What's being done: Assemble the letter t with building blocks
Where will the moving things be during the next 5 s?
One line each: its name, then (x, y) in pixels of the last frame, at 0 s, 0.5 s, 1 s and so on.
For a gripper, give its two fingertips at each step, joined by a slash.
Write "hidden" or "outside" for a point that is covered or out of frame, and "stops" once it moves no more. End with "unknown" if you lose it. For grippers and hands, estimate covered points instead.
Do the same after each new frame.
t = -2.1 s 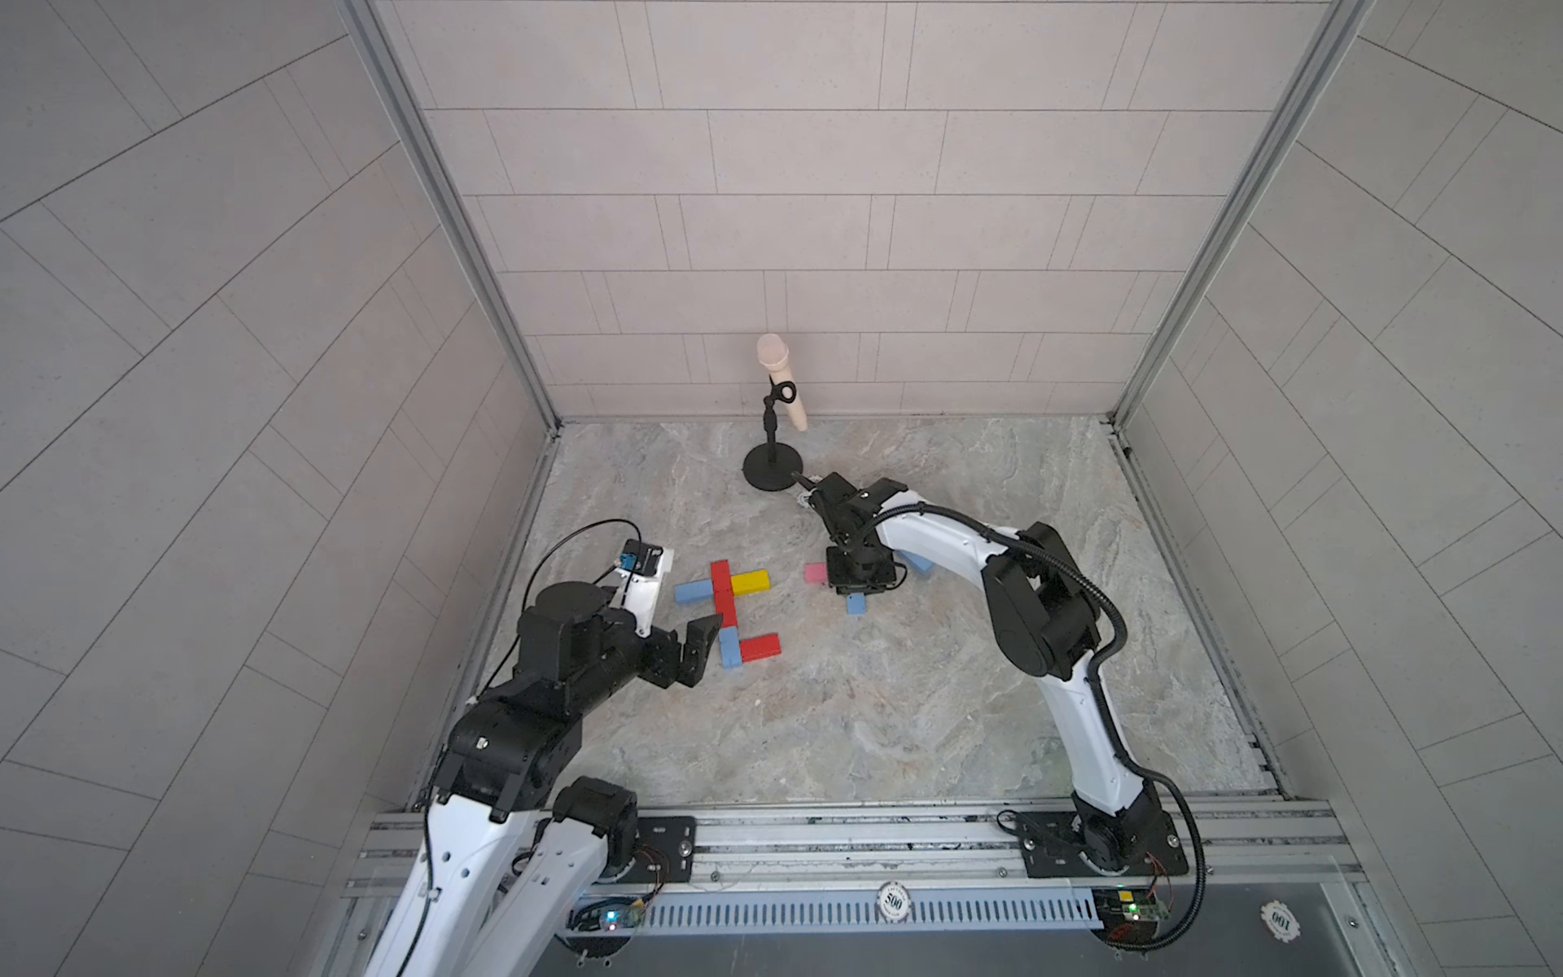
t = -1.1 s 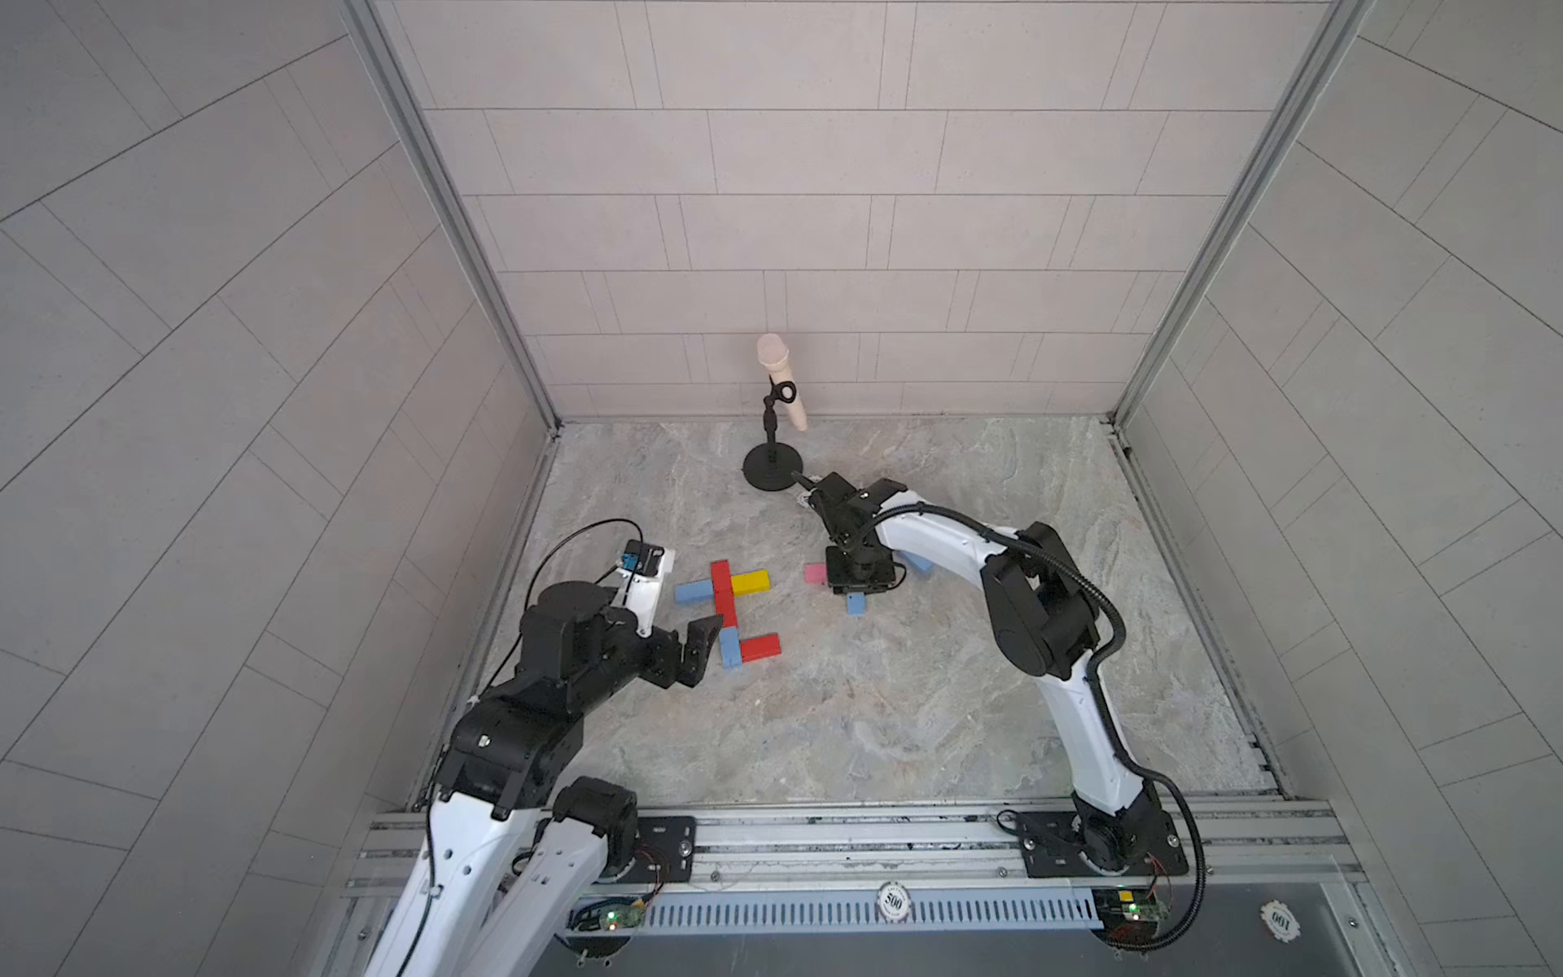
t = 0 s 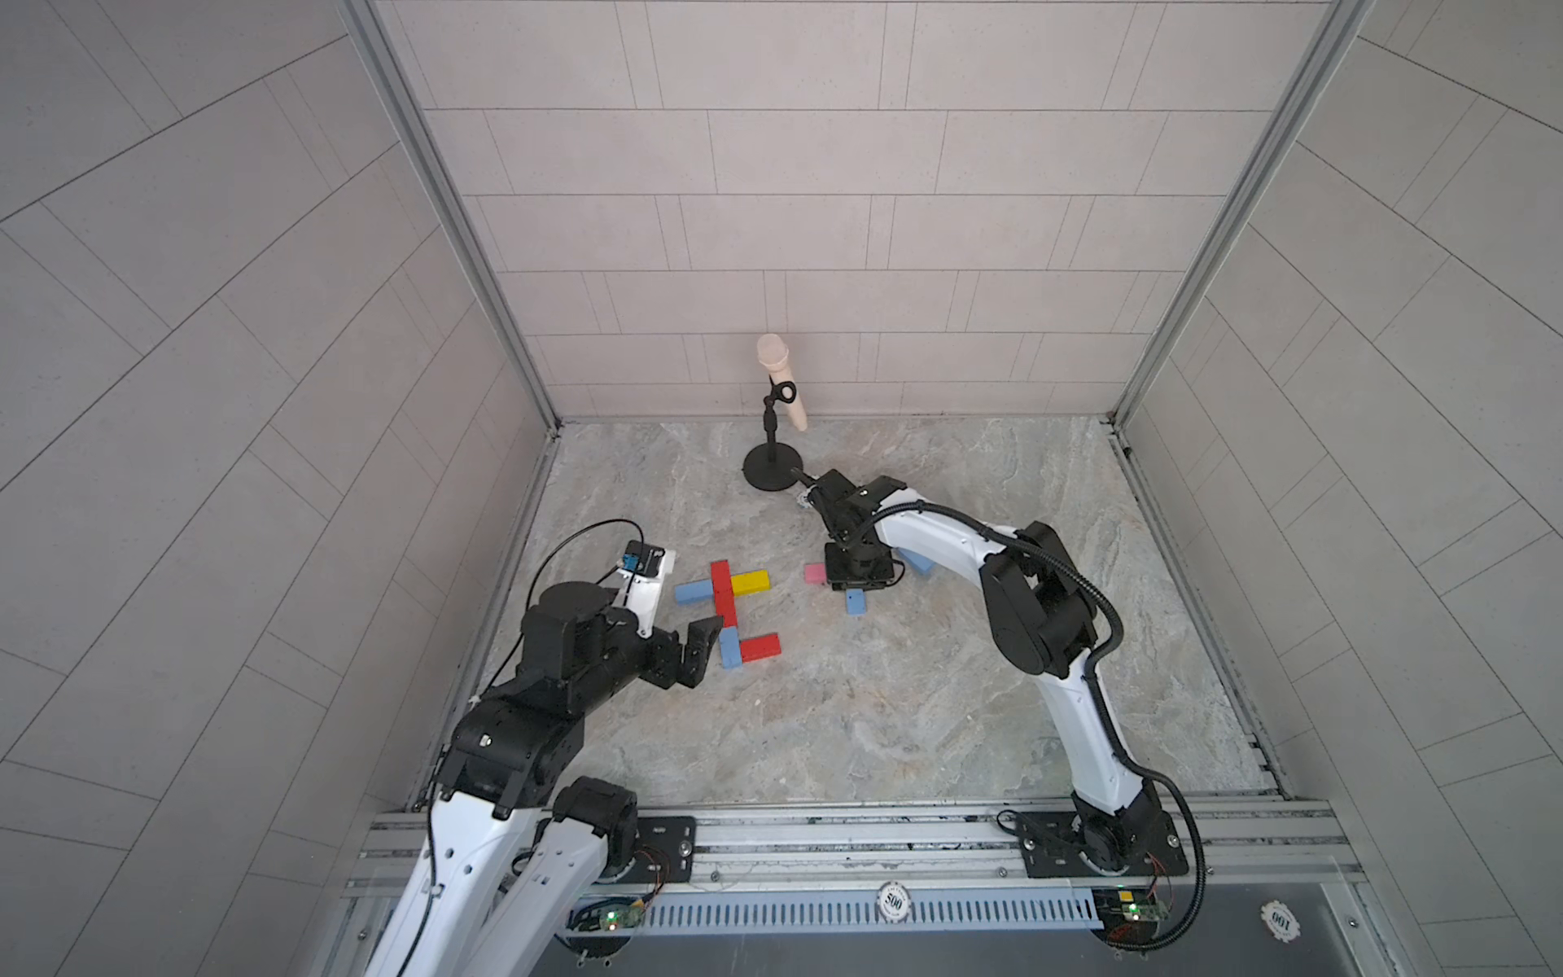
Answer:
right gripper: (840, 591)/(869, 589) (840, 591)/(869, 589) (839, 590)/(868, 587) (838, 587)/(867, 585) (838, 586)/(868, 584) (838, 586)/(869, 584) (836, 586)/(873, 584) (870, 551)/(917, 547) (901, 554)/(942, 539) stops

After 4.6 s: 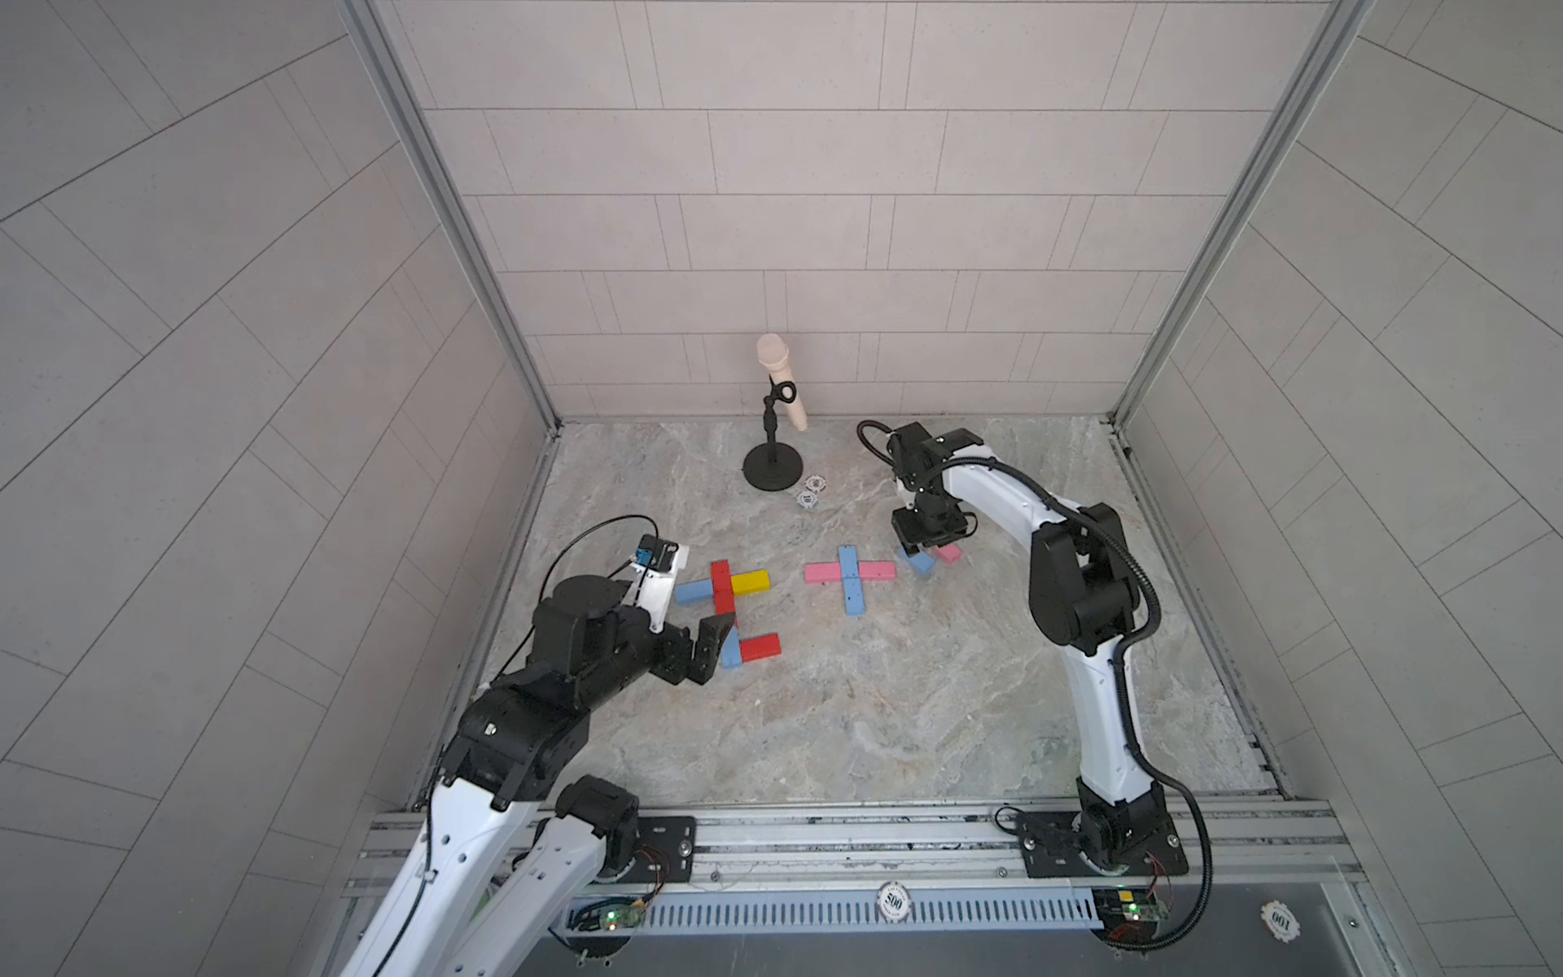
light blue rectangular block: (916, 557) (917, 558) (918, 559) (918, 559) (918, 559) (918, 559) (918, 559) (918, 590) (895, 631) (879, 640) (869, 640)
right gripper: (906, 554)/(938, 542) (906, 556)/(935, 544) (906, 557)/(931, 547) (906, 557)/(930, 547) (906, 558)/(930, 548) (906, 559)/(930, 549) (906, 559)/(930, 550) (904, 592)/(932, 585) (880, 634)/(910, 629) (864, 642)/(893, 637) (854, 642)/(884, 637)

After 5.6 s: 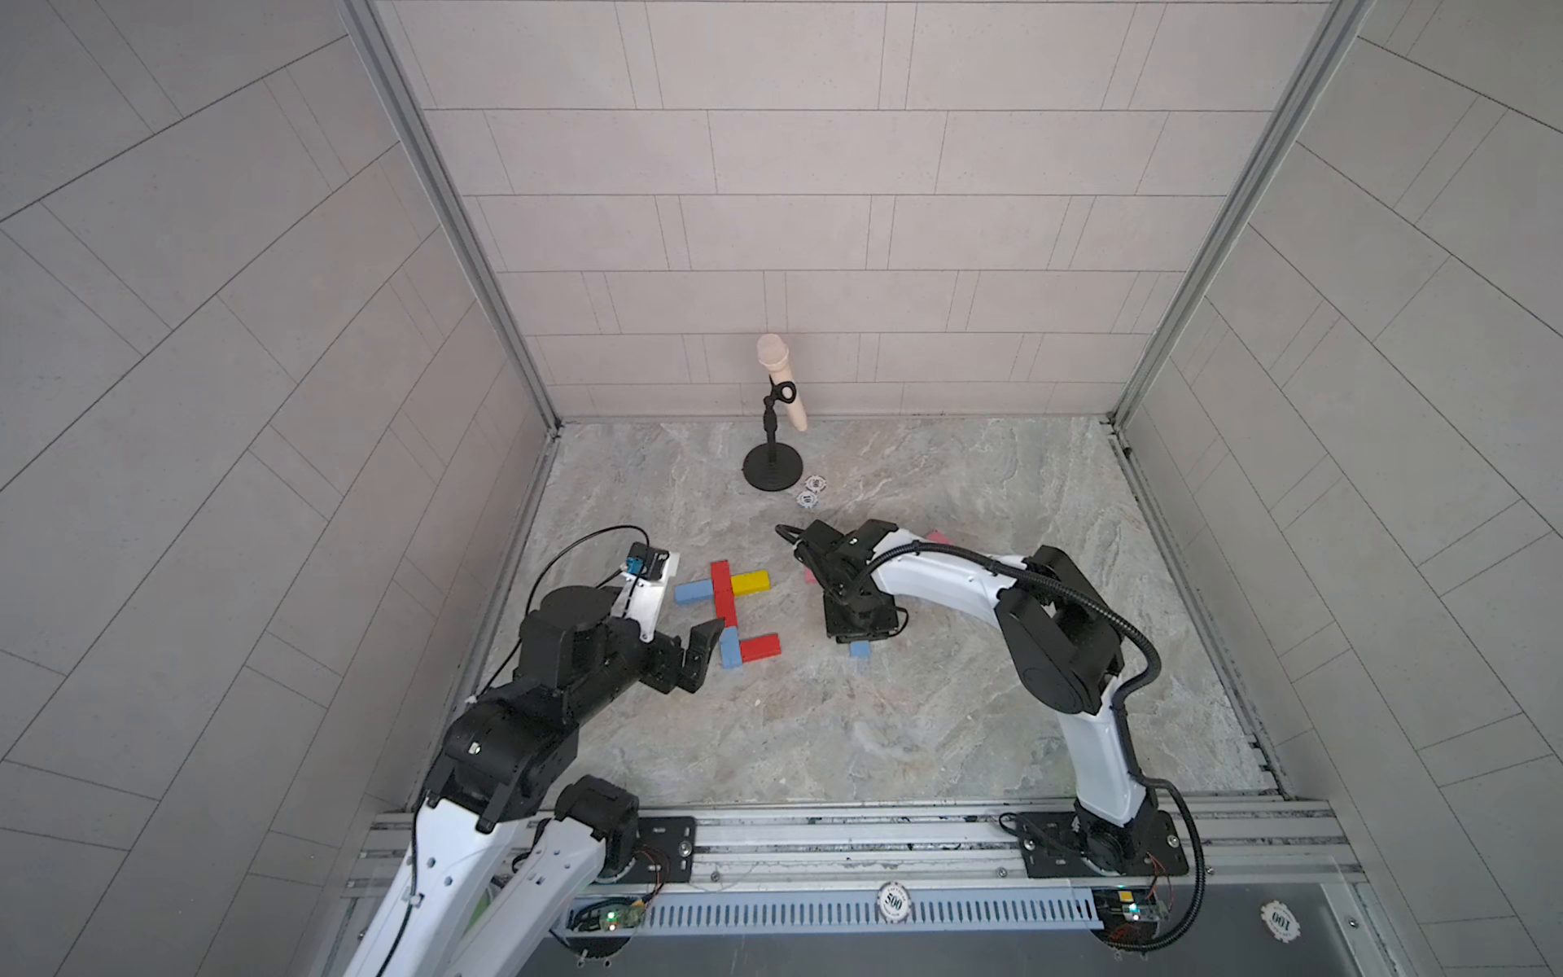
right gripper: (843, 642)/(872, 637) (843, 642)/(872, 637) (843, 641)/(872, 637) (843, 640)/(873, 636) (843, 638)/(874, 635) (843, 637)/(874, 635) (843, 636)/(874, 634) (840, 632)/(878, 629) (843, 613)/(892, 607) (896, 569)/(940, 552) (936, 552)/(968, 528)

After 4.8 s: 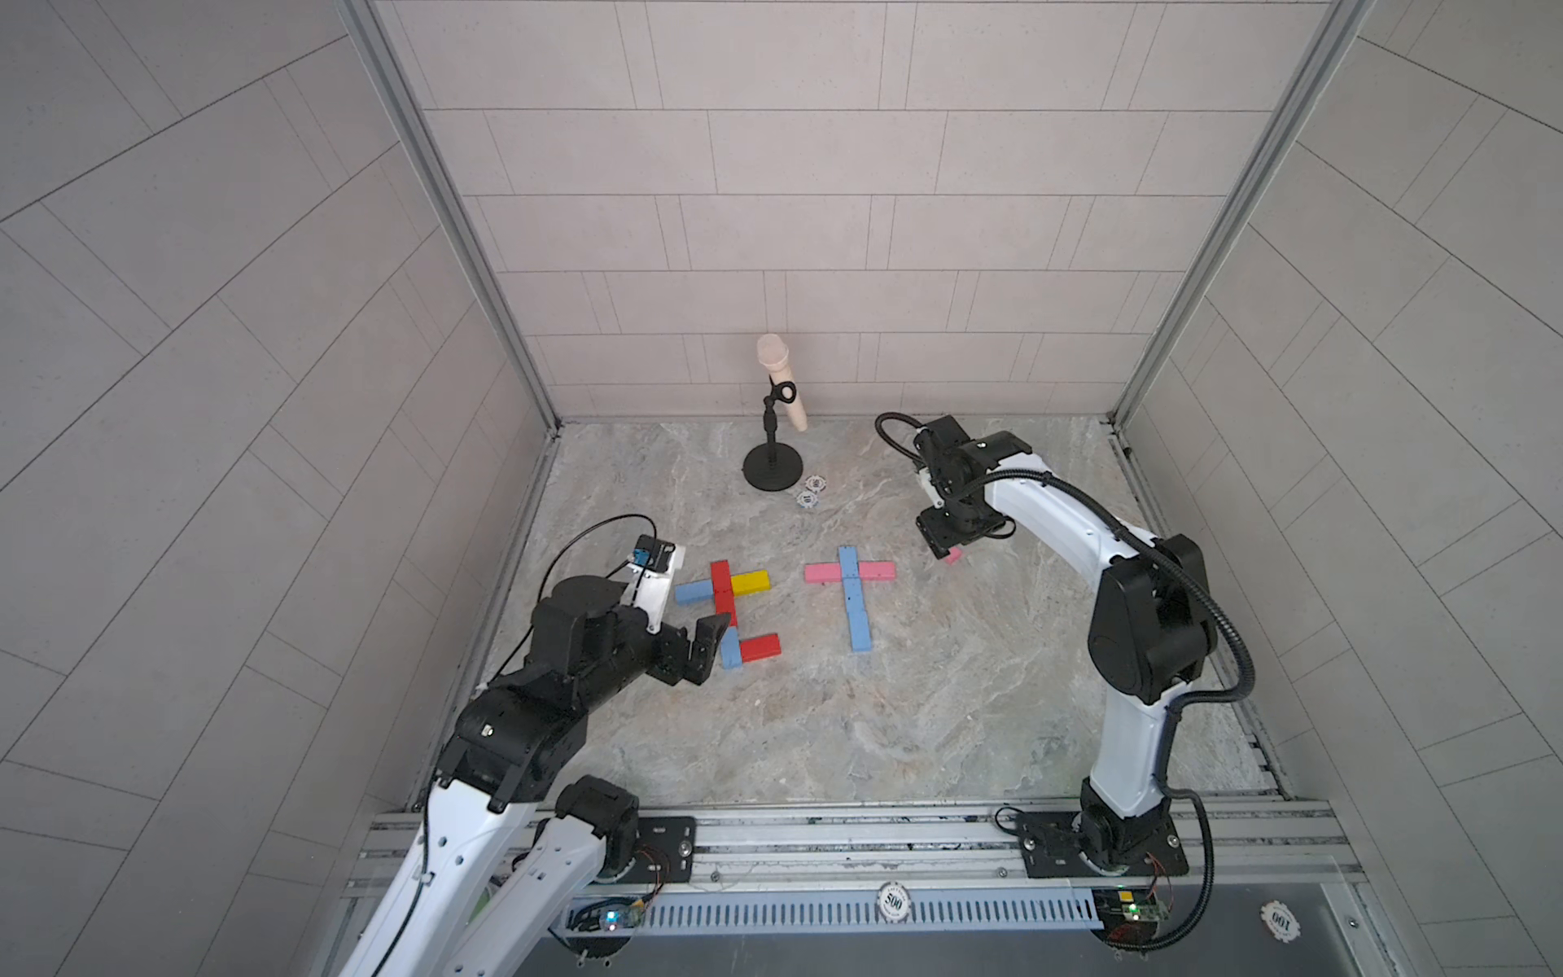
pink rectangular block: (940, 545) (940, 545) (942, 546) (944, 549) (950, 565) (955, 579) hidden hidden hidden hidden hidden
right gripper: (935, 557)/(970, 530) (937, 547)/(966, 526) (934, 548)/(956, 532) (934, 552)/(954, 536) (942, 570)/(961, 553) (942, 599)/(957, 579) (921, 630)/(924, 607) (902, 641)/(900, 617) (899, 644)/(897, 620) stops

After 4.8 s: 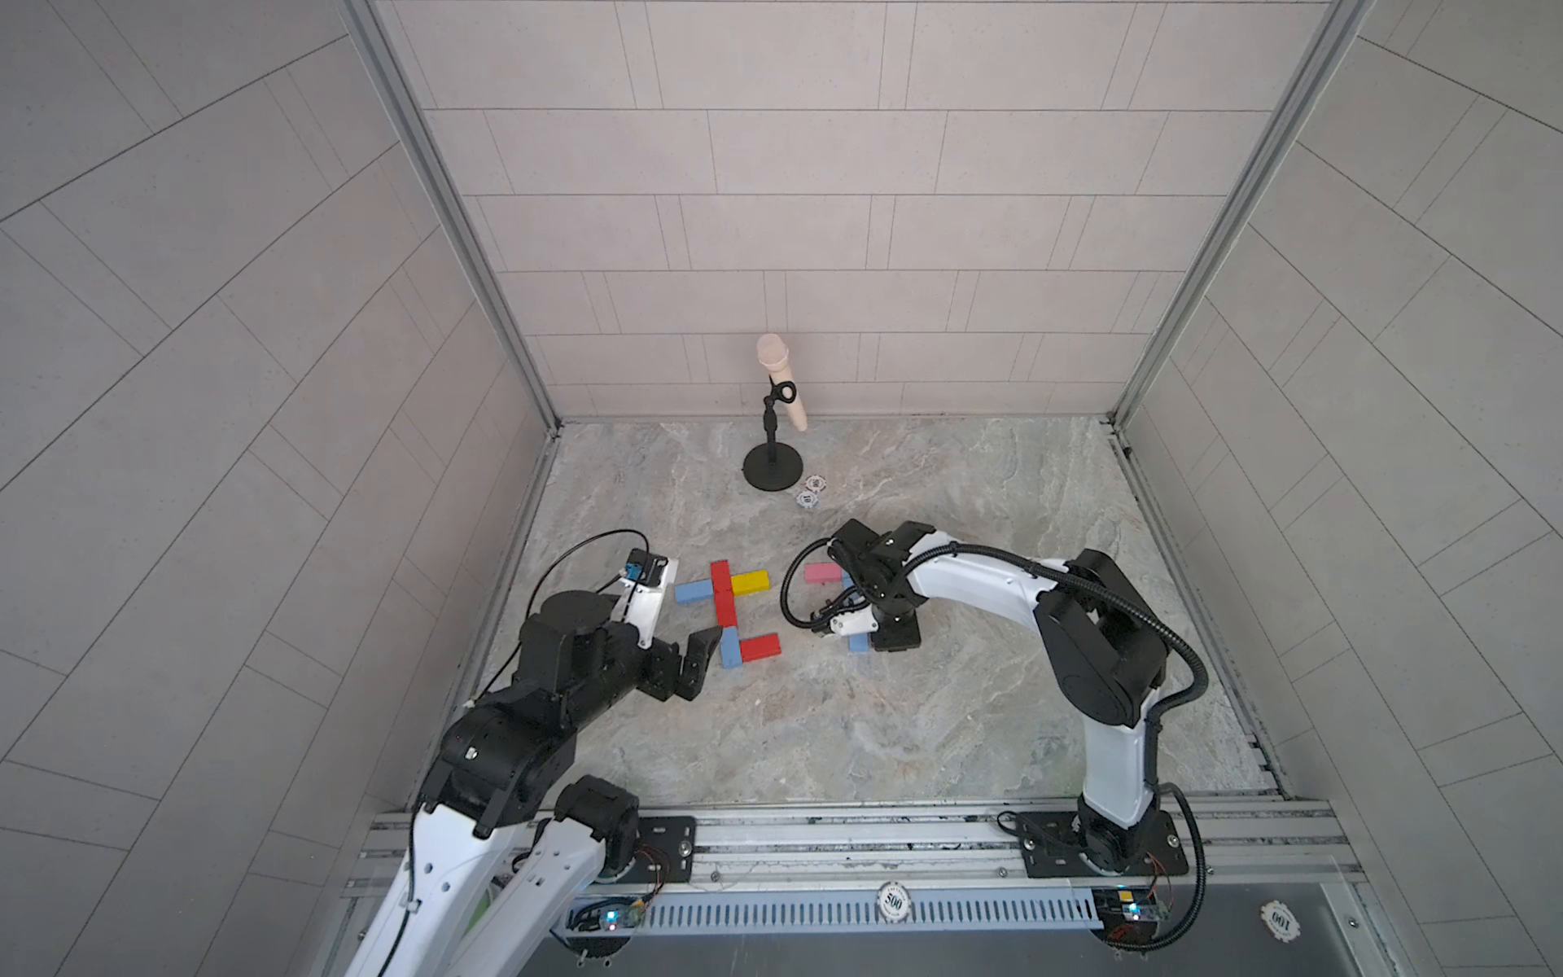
left gripper: (647, 613)/(720, 628) (647, 613)/(720, 628) (647, 613)/(720, 628) (647, 613)/(720, 628) (647, 613)/(720, 627) (643, 609)/(716, 622) (632, 573)/(708, 577) (611, 552)/(688, 551) (585, 544)/(658, 539) (590, 553)/(653, 548) (611, 544)/(673, 539)
right gripper: (894, 650)/(891, 625) (892, 651)/(890, 627) (891, 652)/(889, 628) (890, 654)/(887, 628) (890, 665)/(885, 619) (903, 640)/(907, 594) (967, 598)/(989, 552) (1019, 595)/(1067, 558) (1030, 601)/(1096, 584) (1023, 609)/(1093, 607) (1019, 586)/(1086, 592)

